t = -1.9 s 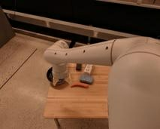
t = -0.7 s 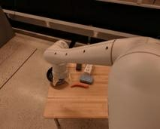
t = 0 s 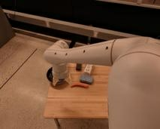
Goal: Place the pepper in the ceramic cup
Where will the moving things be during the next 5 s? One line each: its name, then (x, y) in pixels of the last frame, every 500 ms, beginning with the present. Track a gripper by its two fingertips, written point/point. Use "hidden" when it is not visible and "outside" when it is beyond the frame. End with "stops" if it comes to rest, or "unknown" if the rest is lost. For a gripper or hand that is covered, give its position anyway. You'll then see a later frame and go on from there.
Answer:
robot's right gripper: (56, 85)/(71, 84) (55, 84)/(71, 82) (56, 71)/(70, 69) (57, 67)/(71, 67) (53, 72)/(68, 68) (50, 85)/(62, 74) (60, 95)/(67, 81) (65, 96)/(70, 80) (60, 90)/(60, 75) (63, 86)/(62, 71) (80, 92)/(80, 78)

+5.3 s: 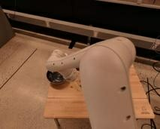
red chili pepper: (80, 86) (80, 86) (80, 86) (80, 86) (80, 86) (80, 86) (80, 86) (80, 86) (81, 81) (79, 73) (76, 65)
robot's right gripper: (80, 91)/(80, 78) (73, 90)/(75, 78) (68, 87)/(69, 75) (67, 87)/(69, 75) (76, 87)/(79, 77) (73, 90)/(76, 80) (72, 90)/(72, 83) (72, 85)/(72, 84) (74, 81)/(74, 80) (73, 70)/(73, 70) (67, 62)/(67, 61)

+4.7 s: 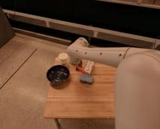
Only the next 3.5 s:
red chili pepper: (78, 69) (74, 63) (70, 57) (70, 47) (68, 46) (64, 46) (61, 48) (60, 48)
robot's right gripper: (70, 67)/(70, 66) (66, 61)/(66, 60) (64, 53)/(64, 52) (66, 44)/(66, 44) (64, 42)/(64, 41) (59, 44)/(59, 43) (55, 46)/(55, 45) (55, 48)/(56, 43)

